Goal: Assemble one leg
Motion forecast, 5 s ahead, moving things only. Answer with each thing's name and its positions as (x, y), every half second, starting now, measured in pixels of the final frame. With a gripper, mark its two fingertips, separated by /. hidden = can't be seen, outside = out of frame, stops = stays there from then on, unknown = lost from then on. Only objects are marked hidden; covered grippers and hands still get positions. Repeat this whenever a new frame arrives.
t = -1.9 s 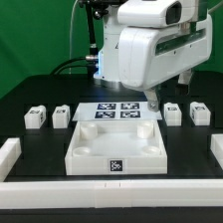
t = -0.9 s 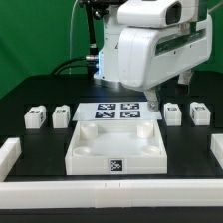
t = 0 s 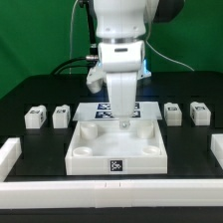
white square tabletop: (116, 146) (116, 146) (116, 147) (115, 148) (133, 154) (165, 161) (173, 161) stops
gripper: (125, 126)/(124, 112) (122, 138)/(123, 123) (123, 131)/(123, 129) (123, 131)/(123, 130) (134, 134)/(134, 132) (172, 141)/(172, 140) (172, 142)/(171, 138) (173, 149)/(170, 133) (173, 149)/(170, 133) (186, 119)/(190, 107) (194, 111)/(214, 101)

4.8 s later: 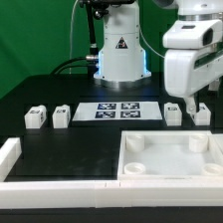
white table leg with tags: (200, 114) (200, 114) (200, 114) (200, 114) (200, 114) (200, 114) (201, 114) (202, 113) (203, 108) (204, 86) (204, 68)
gripper: (196, 112)/(210, 101) (195, 108)/outside (198, 107)/outside (190, 103)/(221, 101) (193, 105)/outside (191, 112)/(221, 111) (194, 114)/(215, 113) (198, 113)/(211, 113) (198, 110)/(212, 110) (195, 73)/(211, 71) (198, 66)/(214, 64)

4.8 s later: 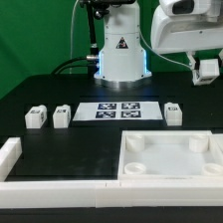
white table leg with tags: (205, 72) (203, 62) (205, 63) (207, 91) (212, 116) (217, 133) (218, 144) (219, 148) stops
gripper: (199, 69)/(215, 67) (192, 54)/(211, 51) (192, 49)/(212, 46) (202, 68)/(221, 65) (197, 105)/(219, 103) (205, 120)/outside (204, 129)/outside (206, 135)/outside (200, 135)/outside (192, 135)/outside (190, 129)/outside

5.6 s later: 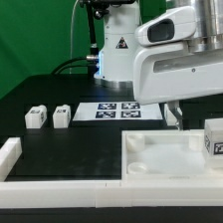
gripper: (189, 129)/outside (193, 140)/outside (203, 138)/outside (207, 136)/outside (212, 133)/(221, 141) (209, 131)/outside (202, 133)/outside (202, 137)/outside (213, 135)/outside (206, 134)/outside (208, 132)/(221, 139)

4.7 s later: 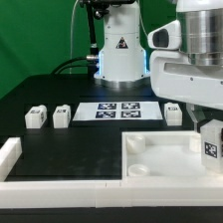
white table leg with tags: (217, 149) (221, 149) (219, 149) stops
gripper: (206, 134)/outside (221, 132)/outside (221, 130)/outside (198, 135)/outside (195, 136)/outside (208, 135)/outside (214, 131)/outside (215, 130)/(221, 142) (204, 132)/outside (196, 140)/outside (204, 142)/outside

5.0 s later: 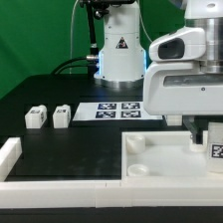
gripper: (204, 142)/outside (207, 140)/outside (214, 137)/(217, 146) (210, 133)/outside (198, 135)/outside (198, 142)/outside (209, 141)/outside (214, 136)/outside (219, 138)/(221, 148) (219, 136)/outside (207, 136)/outside

